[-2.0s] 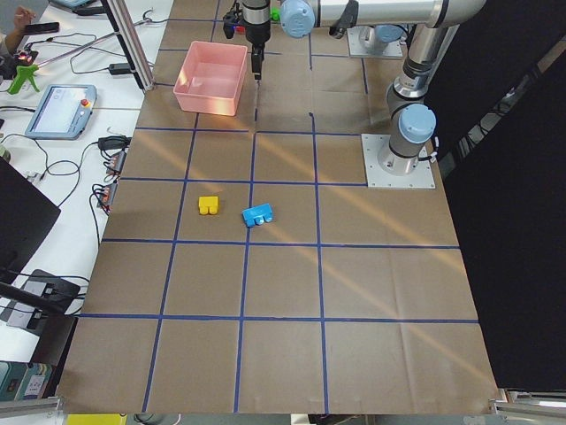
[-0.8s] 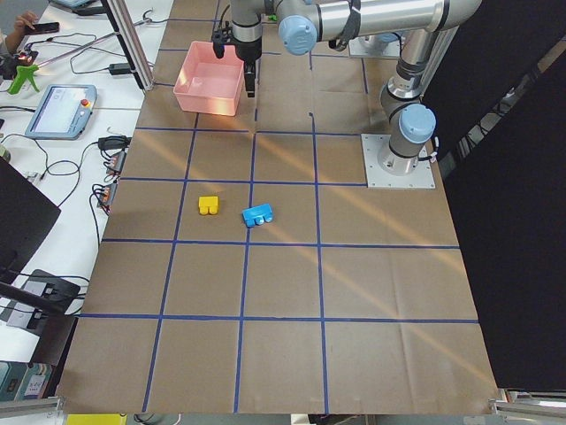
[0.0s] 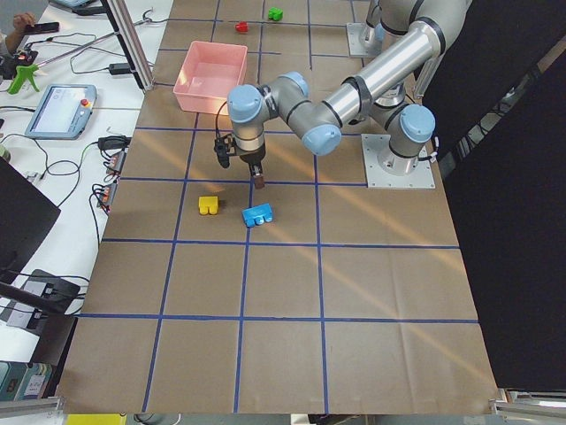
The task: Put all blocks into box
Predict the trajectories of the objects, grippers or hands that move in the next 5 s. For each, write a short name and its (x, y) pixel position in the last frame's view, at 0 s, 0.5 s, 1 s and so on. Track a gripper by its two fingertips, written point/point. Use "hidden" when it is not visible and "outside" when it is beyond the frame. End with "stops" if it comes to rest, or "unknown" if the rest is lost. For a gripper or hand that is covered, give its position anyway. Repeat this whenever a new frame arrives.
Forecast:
blue block: (257, 215) (257, 215) (257, 215) (257, 213) (257, 212) (252, 202) (244, 189) (235, 156) (225, 114) (216, 73) (218, 81)
robot's left gripper: (259, 187)/(253, 164) (267, 222)/(262, 200) (263, 226)/(260, 204) (259, 224)/(256, 202) (259, 224)/(256, 208) (254, 216)/(254, 213) (247, 202)/(247, 200) (227, 141)/(228, 139) (221, 94)/(222, 92) (214, 80)/(215, 79) (213, 82)/(217, 74)
robot's right gripper: outside outside outside outside outside outside outside outside outside outside (239, 17)/(237, 7)

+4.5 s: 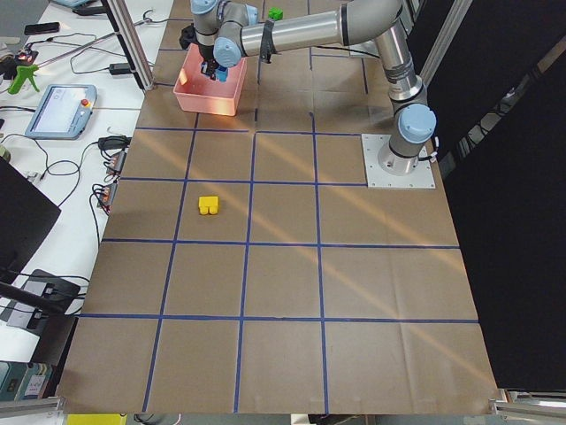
blue block: (216, 73) (218, 81) (220, 90) stops
yellow block: (209, 205) (209, 205) (209, 205) (209, 205) (209, 205) (209, 205) (209, 205) (208, 205) (207, 205) (205, 167) (205, 109)
red block: hidden hidden hidden hidden (237, 23) (234, 31) (230, 38) (228, 48) (229, 62) hidden hidden
robot's left gripper: (214, 80)/(215, 79) (213, 82)/(217, 74) (208, 87)/(217, 71) (204, 137)/(208, 118) (216, 194)/(218, 173) (218, 209)/(220, 187) (215, 217)/(218, 197) (214, 219)/(216, 201) (213, 216)/(215, 202) (209, 203)/(212, 188) (200, 131)/(207, 120)
robot's right gripper: outside (239, 17)/(237, 7) (246, 31)/(244, 21) (247, 33)/(245, 25) (243, 28)/(243, 24) (236, 8)/(236, 4) (231, 16)/(232, 12) (233, 56)/(235, 52) (227, 66)/(230, 59) (225, 35)/(230, 23) (237, 1)/outside

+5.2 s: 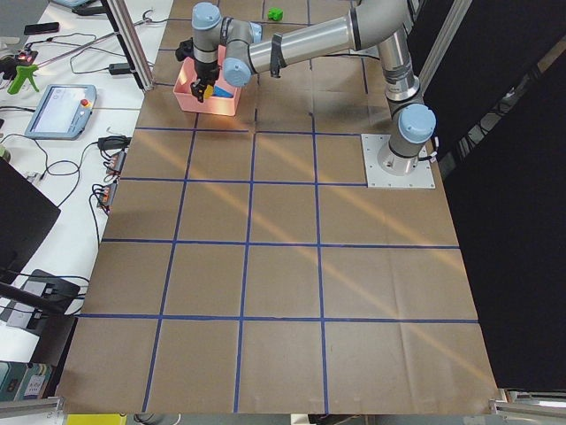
yellow block: (204, 90) (217, 78) (226, 72) (230, 80) stops
robot's left gripper: (201, 109)/(209, 99) (215, 84)/(225, 77) (221, 80)/(231, 73) (215, 79)/(230, 68) (217, 77)/(232, 64) (237, 67)/(248, 52) (256, 71)/(262, 54) (260, 73)/(264, 56) (267, 72)/(269, 54) stops
robot's right gripper: outside outside (279, 0)/outside (283, 8)/(269, 3) (281, 15)/(266, 10) (281, 17)/(267, 13) (280, 18)/(269, 13) (275, 10)/(265, 5) outside (228, 5)/outside (207, 38)/(207, 30)

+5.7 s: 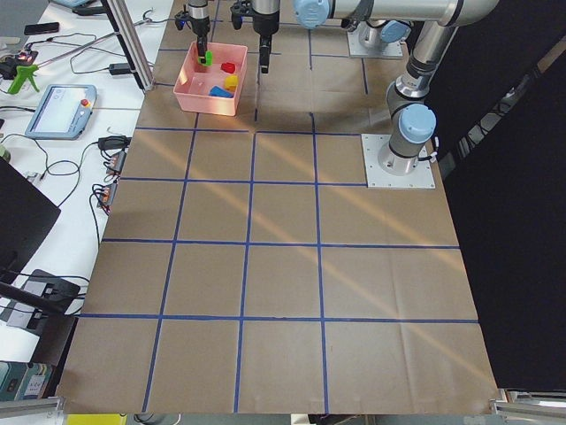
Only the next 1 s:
green block: (205, 58) (205, 64) (205, 70)
robot's right gripper: (205, 63)/(207, 54) (211, 47)/(213, 36) (229, 19)/(232, 7)

